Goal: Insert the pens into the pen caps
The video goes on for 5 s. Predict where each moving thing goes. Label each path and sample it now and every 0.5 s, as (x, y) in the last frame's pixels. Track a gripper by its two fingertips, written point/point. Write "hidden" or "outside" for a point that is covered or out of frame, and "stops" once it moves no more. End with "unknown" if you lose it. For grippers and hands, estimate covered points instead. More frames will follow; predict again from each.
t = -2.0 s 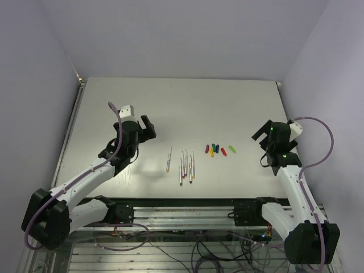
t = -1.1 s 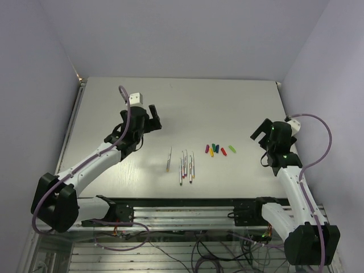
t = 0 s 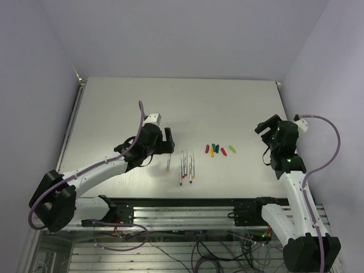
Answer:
white pen with yellow end: (169, 160) (169, 160) (169, 160) (168, 160) (167, 159) (165, 159) (166, 158) (169, 156) (175, 152) (178, 153) (180, 153)
robot's left gripper: (158, 144)/(174, 144) (155, 155)/(171, 154) (154, 158)/(170, 157) (159, 157)/(172, 158) (163, 156)/(173, 158) (165, 158)/(167, 159) (167, 159)/(167, 159) (171, 154)/(171, 154) (176, 151)/(176, 151) (180, 153)/(180, 153) (182, 153)/(182, 153)
robot's right gripper: (260, 124)/(272, 136) (251, 126)/(260, 131) (231, 127)/(240, 129) (230, 129)/(237, 131) (230, 130)/(237, 132) (230, 130)/(237, 132) (229, 132)/(236, 133) (222, 144)/(225, 144) (211, 151)/(214, 151) stops

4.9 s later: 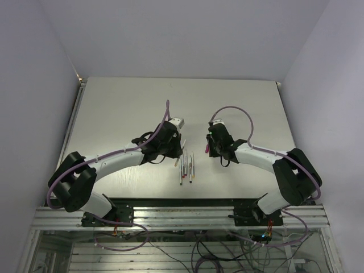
white pen with yellow end: (180, 153) (181, 154) (182, 155) (186, 152) (196, 143) (203, 137) (204, 135) stops
robot's left gripper: (182, 153)/(182, 153) (183, 154)/(183, 154) (184, 155)/(184, 155) (184, 156)/(184, 156) (196, 145)/(196, 145) (205, 137)/(205, 137) stops
robot's right gripper: (209, 151)/(213, 150) (209, 152)/(213, 151) (209, 150)/(212, 149) (212, 148)/(213, 148) (211, 118)/(212, 118) (212, 110)/(213, 111) (212, 108)/(213, 108) (212, 108)/(213, 108) (211, 110)/(212, 110) stops

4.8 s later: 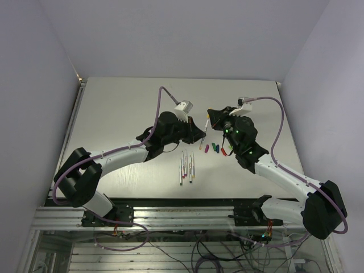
white pen with yellow end: (204, 134) (204, 134) (203, 133) (202, 134) (200, 135) (197, 133) (195, 130) (188, 128) (171, 126) (167, 126) (172, 126)
yellow pen cap: (209, 114) (209, 114) (208, 115) (204, 118) (201, 120) (199, 119) (197, 117) (189, 115) hidden (168, 116) (173, 116)
robot's left gripper: (205, 134)/(205, 134) (205, 134)/(205, 134) (205, 134)/(205, 134) (204, 132)/(204, 132) (201, 133)/(201, 133) (196, 129)/(196, 129) (196, 128)/(196, 128) (190, 128)/(190, 128) (169, 125)/(170, 125) (165, 126)/(165, 126) (174, 125)/(175, 125)
robot's right gripper: (209, 110)/(210, 110) (210, 111)/(211, 111) (209, 111)/(210, 111) (204, 115)/(205, 115) (201, 119)/(202, 119) (199, 117)/(200, 117) (196, 114)/(197, 114) (206, 101)/(216, 101) (221, 112)/(232, 114) (222, 116)/(233, 119) (221, 118)/(231, 120)

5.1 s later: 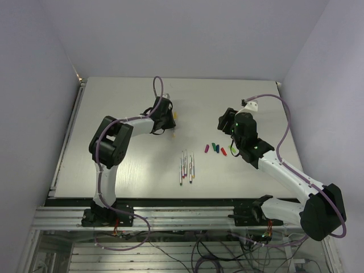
white pen with green end: (181, 172) (181, 172) (181, 172) (181, 172) (181, 172) (181, 172) (181, 172) (181, 172) (177, 172) (174, 172) (172, 172)
robot's left gripper: (175, 126)/(177, 126) (174, 126)/(180, 125) (168, 125)/(178, 124) (174, 150)/(184, 152) (175, 165)/(182, 167) (175, 167)/(182, 170) (175, 168)/(182, 170) (175, 169)/(182, 171) (174, 170)/(181, 172) (171, 172)/(176, 174) (172, 175)/(172, 175)
robot's right gripper: (221, 118)/(231, 120) (220, 119)/(230, 122) (220, 122)/(229, 124) (223, 126)/(231, 128) (223, 128)/(230, 130) (223, 128)/(230, 130) (222, 128)/(229, 130) (222, 128)/(229, 130) (222, 129)/(229, 131) stops

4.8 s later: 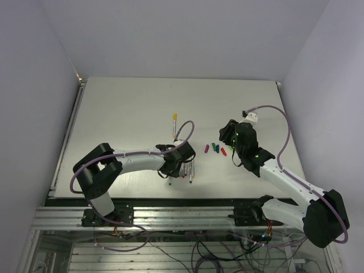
white pen with green end: (172, 172) (171, 171) (175, 163) (180, 152) (184, 148) (188, 150) (189, 152) stops
robot's left gripper: (170, 174)/(174, 175) (172, 175)/(172, 175) (175, 163)/(175, 163) (180, 153)/(180, 153) (185, 149)/(185, 149) (189, 152)/(189, 152) (189, 155)/(189, 155) stops
robot's right gripper: (221, 130)/(228, 132) (224, 133)/(230, 135) (234, 133)/(239, 135) (224, 136)/(227, 137) (217, 138)/(220, 138) (217, 138)/(219, 138) (212, 142)/(214, 142) stops

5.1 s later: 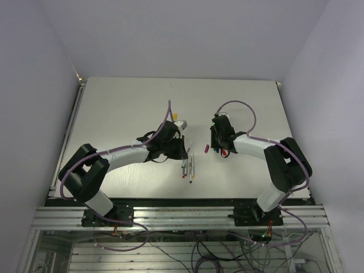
white pen with green end: (187, 155) (188, 155) (188, 155) (188, 155) (191, 149) (199, 137) (205, 134) stops
dark green pen cap: (214, 147) (214, 147) (214, 147) (213, 147) hidden (212, 116) (212, 114) (212, 114) (211, 115) (209, 117) (207, 119)
robot's left gripper: (187, 157)/(187, 157) (187, 157)/(187, 157) (188, 157)/(188, 157) (188, 157)/(188, 157) (191, 153)/(191, 153) (199, 140)/(199, 140) (205, 138)/(205, 138) stops
robot's right gripper: (212, 143)/(215, 143) (212, 144)/(215, 144) (212, 146)/(214, 146) (213, 146)/(214, 146) (209, 131)/(210, 132) (213, 113)/(214, 114) (213, 112)/(214, 112) (213, 112)/(213, 112) (212, 112)/(213, 113) (210, 114)/(211, 114) (207, 119)/(207, 119)

